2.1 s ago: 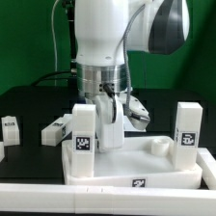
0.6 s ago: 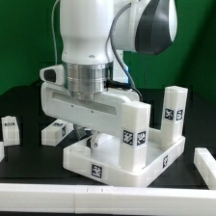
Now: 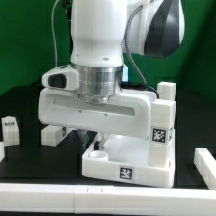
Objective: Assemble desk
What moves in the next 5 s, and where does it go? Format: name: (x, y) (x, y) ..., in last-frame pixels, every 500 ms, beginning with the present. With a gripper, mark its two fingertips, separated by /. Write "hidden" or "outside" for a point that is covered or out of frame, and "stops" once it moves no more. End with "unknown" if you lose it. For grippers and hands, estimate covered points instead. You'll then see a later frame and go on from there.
white desk top with two legs: (132, 148) (135, 144) (133, 143) (127, 142) (114, 141) (111, 141) (110, 144) (127, 153) (140, 160) (143, 162) (143, 162)
gripper: (91, 150)/(95, 151) (91, 151)/(94, 151) (97, 153)/(101, 153) (104, 156)/(107, 155) (109, 161)/(111, 160) (123, 164)/(124, 162) (124, 166)/(124, 164) (143, 183)/(143, 181) (161, 188)/(160, 186) (164, 184)/(162, 179) (151, 159)/(149, 141)

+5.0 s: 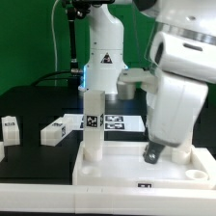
gripper: (151, 159)/(149, 141) (136, 150)/(137, 134) (93, 147)/(114, 134) (84, 143)/(116, 137) (39, 120)/(82, 119) (27, 116)/(68, 121) (5, 115)/(40, 120) (7, 117)/(39, 122) (16, 121)/(44, 126) (19, 118)/(47, 123) (20, 121)/(47, 126)

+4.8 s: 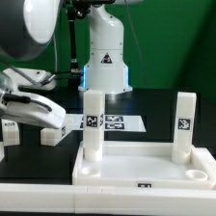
white desk leg: (56, 131) (56, 131) (56, 131) (56, 131) (56, 131) (56, 131) (54, 128) (51, 125) stops
gripper: (18, 120)/(45, 125) (21, 123)/(49, 127) (25, 125)/(53, 128) (29, 125)/(56, 128) (30, 130)/(58, 134) (33, 137)/(59, 141) (45, 139)/(47, 139) (42, 138)/(42, 138) (39, 136)/(44, 137) (25, 111)/(51, 108) (25, 104)/(52, 102)

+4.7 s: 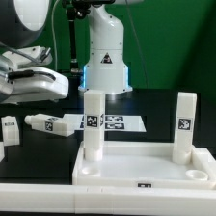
gripper: (25, 102)/(52, 100) (25, 104)/(52, 99) (37, 95)/(63, 82) (43, 99)/(68, 81) (59, 101)/(82, 83) (67, 106)/(85, 89) (64, 109)/(82, 92) (59, 105)/(74, 94) (62, 107)/(78, 97) (65, 110)/(79, 99) (61, 115)/(73, 105)

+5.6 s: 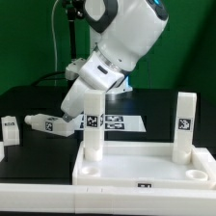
white desk leg: (51, 125) (51, 125) (51, 125) (50, 125) (47, 125) stops
gripper: (68, 119)/(79, 108) (68, 121)/(78, 109) (63, 121)/(73, 110) (63, 121)/(74, 110) (60, 122)/(71, 110) (60, 122)/(71, 109) (59, 122)/(69, 109) (58, 123)/(67, 108) (52, 124)/(61, 108) (52, 126)/(61, 109) (52, 128)/(64, 112)

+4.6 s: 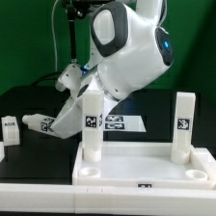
white desk leg: (47, 125) (47, 125) (47, 125) (47, 125) (47, 124) (46, 118) (41, 102) (35, 85) (30, 74) (30, 76) (33, 74)
gripper: (52, 127)/(61, 111) (53, 128)/(64, 112) (53, 130)/(64, 114) (52, 131)/(66, 118) (55, 130)/(63, 122) (56, 128)/(62, 122) (50, 106)/(56, 100) (47, 101)/(54, 94) (35, 77)/(43, 71) (31, 78)/(40, 71) (30, 75)/(40, 69)

